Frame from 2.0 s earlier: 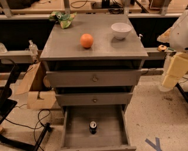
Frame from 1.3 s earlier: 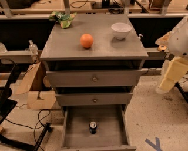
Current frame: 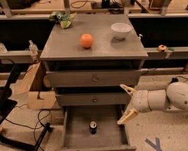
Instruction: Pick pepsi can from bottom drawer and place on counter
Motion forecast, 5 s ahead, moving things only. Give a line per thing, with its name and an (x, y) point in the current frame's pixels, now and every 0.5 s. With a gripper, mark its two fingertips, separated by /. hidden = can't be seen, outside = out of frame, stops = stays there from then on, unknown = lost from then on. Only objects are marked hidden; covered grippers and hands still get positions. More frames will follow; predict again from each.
robot gripper: (120, 85)/(118, 123) (119, 87)/(116, 125) (116, 93)/(113, 128) (112, 100)/(109, 131) (108, 107)/(105, 135) (103, 110)/(102, 137) (99, 113)/(99, 138) (96, 115)/(96, 139) (95, 115)/(95, 137) (93, 116)/(93, 135) (91, 118)/(91, 133)

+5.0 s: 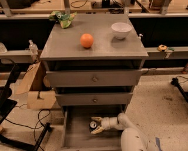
blue pepsi can: (93, 128) (93, 128) (92, 128) (94, 123) (102, 110) (107, 105) (105, 107) (103, 103) (102, 94) (97, 74) (92, 48)
robot gripper: (91, 118)/(91, 133) (89, 121)/(89, 131) (89, 121)/(89, 131) (91, 117)/(90, 126) (99, 104)/(98, 111) (104, 98)/(102, 105) (101, 98)/(99, 107) (99, 94)/(97, 103) (97, 85)/(95, 94) (91, 63)/(88, 73) (85, 35)/(81, 46)

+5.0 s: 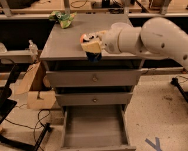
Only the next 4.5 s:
blue pepsi can: (92, 48) (88, 32) (83, 27) (70, 21) (58, 13) (54, 14) (54, 20) (56, 25) (57, 29) (57, 31)
robot gripper: (85, 35)/(81, 46) (80, 19)/(76, 29) (75, 14)/(72, 24) (63, 9)/(60, 17) (51, 2)/(48, 8) (47, 3)/(44, 9) (48, 9)/(45, 14) (50, 15)/(47, 20) (50, 19)/(48, 24) (51, 22)/(48, 27)

